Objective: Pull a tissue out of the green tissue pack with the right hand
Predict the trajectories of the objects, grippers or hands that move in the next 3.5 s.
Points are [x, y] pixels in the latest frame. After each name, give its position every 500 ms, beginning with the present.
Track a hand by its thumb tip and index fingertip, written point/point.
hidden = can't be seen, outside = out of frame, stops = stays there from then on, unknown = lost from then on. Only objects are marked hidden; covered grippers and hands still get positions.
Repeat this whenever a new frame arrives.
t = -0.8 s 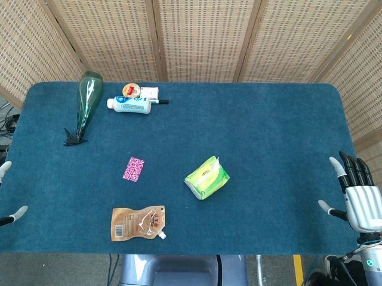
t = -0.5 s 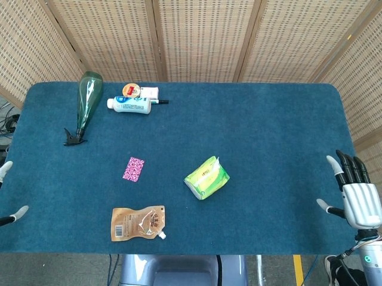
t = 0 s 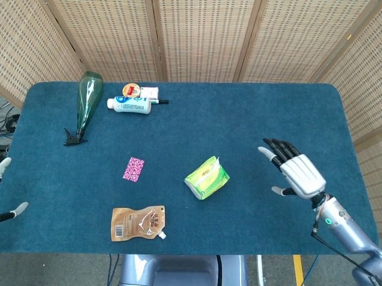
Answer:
white tissue: [208, 173] [208, 173] [206, 174] [205, 176] [200, 195] [197, 225] [211, 223] [208, 221]
right robot hand: [273, 188]/[259, 148] [236, 187]/[215, 160] [220, 175]/[208, 161] [208, 167]/[203, 161] [211, 186]/[206, 181] [207, 224]/[202, 222] [216, 216]/[204, 209] [251, 192]/[234, 180]

